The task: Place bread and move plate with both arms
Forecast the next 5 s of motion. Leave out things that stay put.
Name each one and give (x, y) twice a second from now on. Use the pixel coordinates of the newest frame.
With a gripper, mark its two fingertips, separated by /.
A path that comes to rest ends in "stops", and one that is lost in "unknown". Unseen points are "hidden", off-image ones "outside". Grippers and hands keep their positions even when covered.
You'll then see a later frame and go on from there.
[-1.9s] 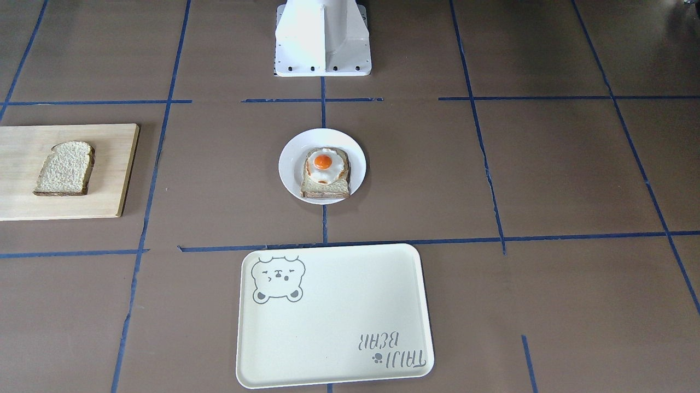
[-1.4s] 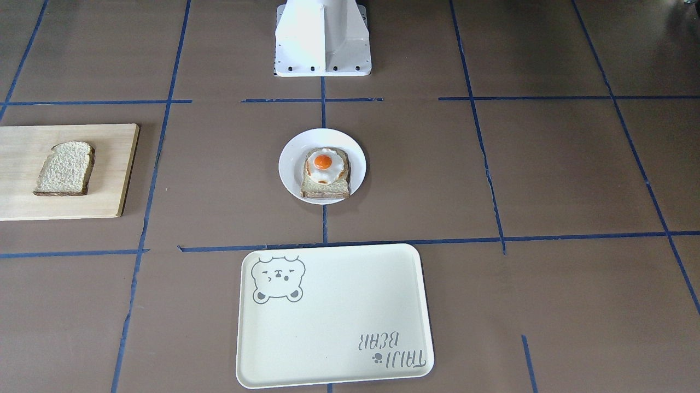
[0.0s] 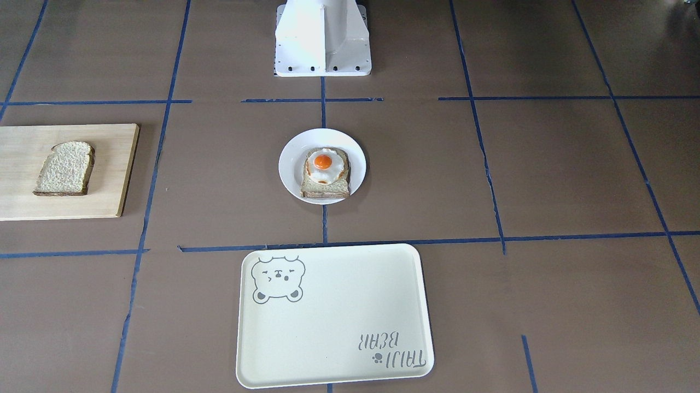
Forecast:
robot's right gripper: outside outside outside (6, 164)/outside (44, 166)/(9, 163) (56, 162)/(24, 160) (53, 165)/(24, 162) (53, 166)/(26, 164) (54, 166)/(30, 164) (47, 167)/(39, 166) (41, 169)/(40, 169)

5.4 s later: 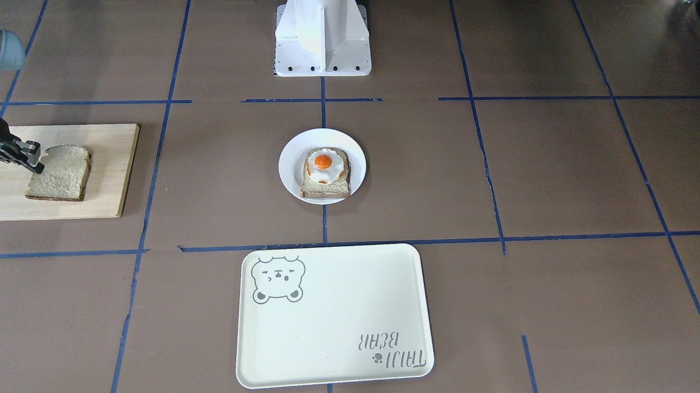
plain bread slice: (59, 174) (46, 176) (37, 173) (67, 183) (118, 186) (203, 177) (289, 168) (324, 164) stops
robot's left gripper: outside outside (683, 169)/(648, 162) (574, 176)/(543, 171) (522, 172)/(491, 168) (482, 172)/(450, 168) (466, 170)/(433, 166) (464, 170)/(431, 165) (463, 169)/(430, 165) (444, 168)/(411, 162) (418, 172)/(389, 163)
robot's right gripper: (41, 169)/(40, 169) (26, 166)/(24, 166) (12, 162)/(10, 162) (15, 168)/(13, 169) (114, 178)/(113, 178) (241, 166)/(240, 167) (296, 160)/(294, 160) (307, 157)/(305, 157) (307, 156)/(304, 157) (306, 154)/(274, 164) (246, 174)/(207, 179)

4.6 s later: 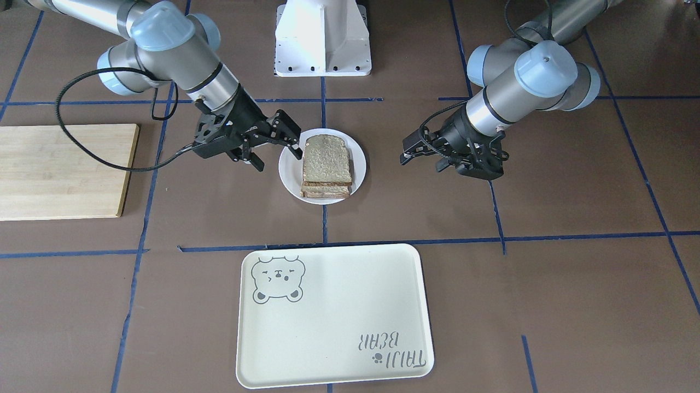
plain bread slice: (327, 160) (327, 160) (327, 160) (327, 160) (327, 160) (327, 160) (321, 160) (314, 160) (313, 176) (322, 212) (346, 295)
round white plate: (323, 166) (323, 166) (323, 166) (323, 166) (323, 166) (323, 166) (317, 166) (311, 165) (310, 178) (316, 213) (342, 295)
bread slice with egg: (326, 175) (326, 175) (326, 175) (326, 175) (326, 175) (326, 175) (320, 175) (315, 174) (316, 188) (326, 223) (353, 302)
robot's left gripper: (439, 168)/(406, 161) (413, 172)/(386, 163) (386, 164)/(369, 158) (368, 158)/(356, 155) (364, 161)/(353, 158) (358, 161)/(348, 158) (350, 159)/(346, 158) (342, 153)/(340, 153) (341, 157)/(341, 157) (344, 217)/(344, 218) (356, 277)/(355, 278)
robot's right gripper: (299, 156)/(264, 167) (236, 176)/(196, 180) (193, 172)/(146, 177) (184, 169)/(136, 175) (180, 166)/(132, 171) (179, 166)/(132, 171) (178, 166)/(131, 171) (163, 169)/(115, 174) (108, 171)/(57, 179) (28, 166)/outside outside

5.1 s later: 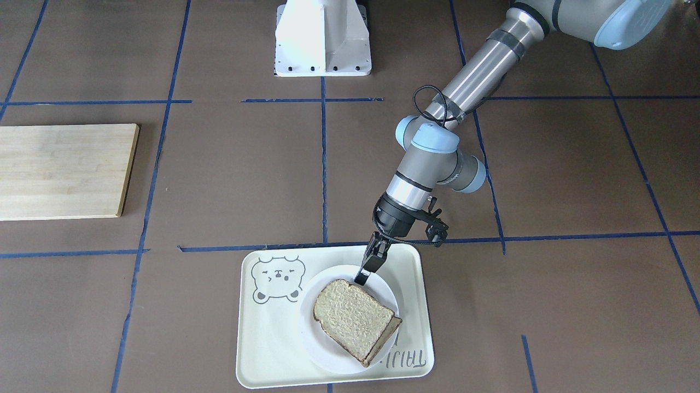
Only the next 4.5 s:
robot's left gripper: (360, 282)/(360, 283) (362, 272)/(358, 281) (431, 242)/(421, 259) (539, 203)/(517, 214) (660, 174)/(621, 177) outside outside stops

